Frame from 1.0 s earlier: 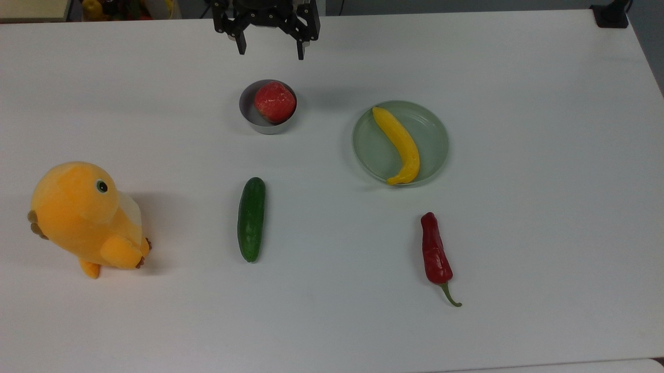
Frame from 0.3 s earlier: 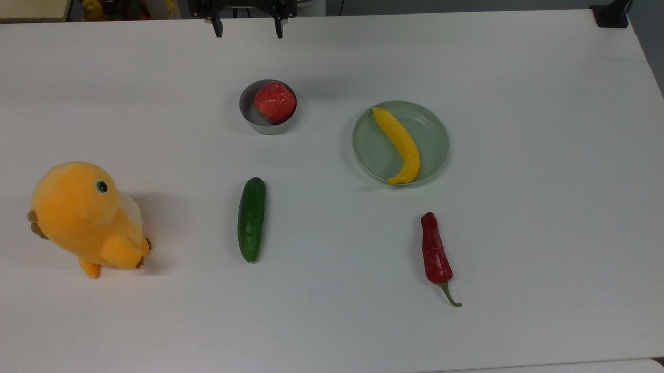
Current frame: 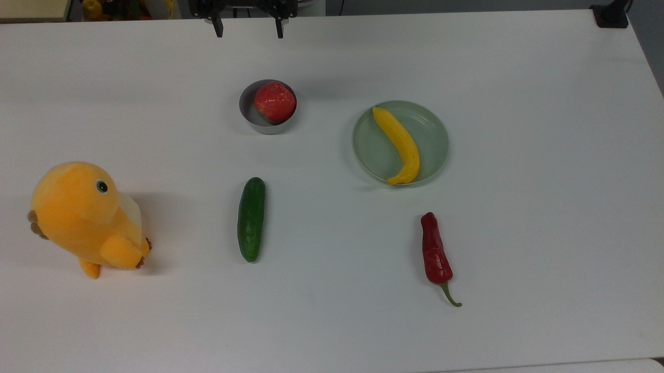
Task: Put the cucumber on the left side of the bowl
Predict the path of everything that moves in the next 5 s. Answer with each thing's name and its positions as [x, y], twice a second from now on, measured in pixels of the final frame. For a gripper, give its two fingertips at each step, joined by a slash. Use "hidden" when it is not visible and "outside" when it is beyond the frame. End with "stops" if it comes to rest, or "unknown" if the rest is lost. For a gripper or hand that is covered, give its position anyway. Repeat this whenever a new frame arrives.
green cucumber: [251, 219] [251, 219] [251, 219] [251, 219] [251, 219] [251, 219] [244, 220] [239, 202] [262, 155] [302, 124] [324, 116]
gripper: [223, 35]/[278, 35] [225, 49]/[279, 50] [229, 89]/[282, 95] [230, 140]/[281, 146] [226, 172]/[274, 178] [223, 195]/[269, 200] [233, 205]/[256, 207] [224, 196]/[248, 198] [247, 132]/[271, 134] [288, 102]/[311, 102] [310, 96]/[332, 96]

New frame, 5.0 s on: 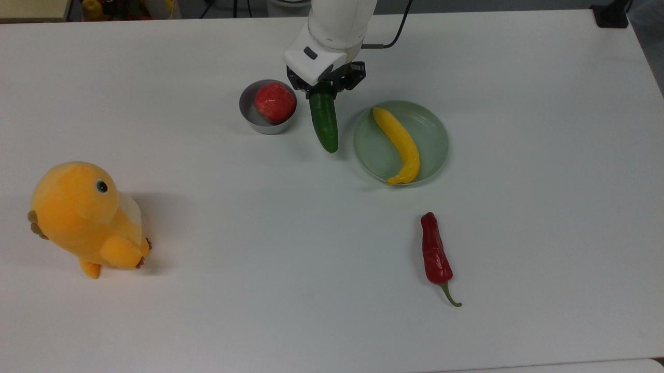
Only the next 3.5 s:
green cucumber: [324, 116] [321, 114] [319, 113] [313, 114] [309, 110] stops
gripper: [310, 96]/[332, 96] [309, 94]/[330, 95] [307, 94]/[328, 95] [301, 94]/[323, 95] [294, 93]/[326, 95] [290, 93]/[334, 96] [279, 84]/[331, 90] [264, 65]/[317, 71]

